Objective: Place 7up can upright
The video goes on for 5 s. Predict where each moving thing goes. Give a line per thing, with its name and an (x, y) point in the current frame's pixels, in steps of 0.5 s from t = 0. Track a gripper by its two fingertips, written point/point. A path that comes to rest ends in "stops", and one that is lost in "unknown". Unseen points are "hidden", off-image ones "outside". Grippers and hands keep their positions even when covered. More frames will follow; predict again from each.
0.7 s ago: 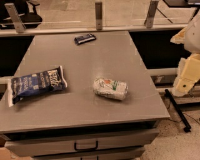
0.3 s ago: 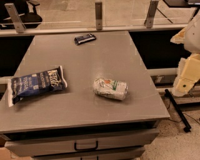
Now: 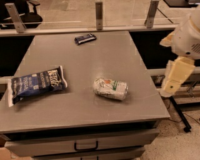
white and green 7up can: (110, 89) (110, 89) (110, 89) (110, 89) (110, 89) (111, 87) (114, 81) (122, 67) (125, 62) (127, 61) (128, 61)
robot gripper: (165, 94)/(161, 43) (137, 99)/(137, 51) (118, 103)/(120, 57) (105, 107)/(108, 63) (98, 104)/(102, 73) (96, 96)/(99, 77) (98, 88)/(102, 71) (108, 69)/(111, 54) (115, 62)/(117, 47) (120, 60)/(120, 45) (126, 60)/(125, 44)

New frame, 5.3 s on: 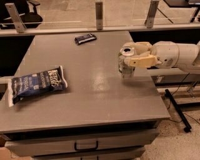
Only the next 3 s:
white and green 7up can: (127, 62) (125, 67) (124, 69) stops
robot gripper: (125, 61)/(124, 46) (124, 65)/(122, 51) (122, 68)/(121, 54) (132, 75)/(126, 53) (151, 76)/(143, 51) (175, 74)/(166, 49) (199, 72)/(190, 47)

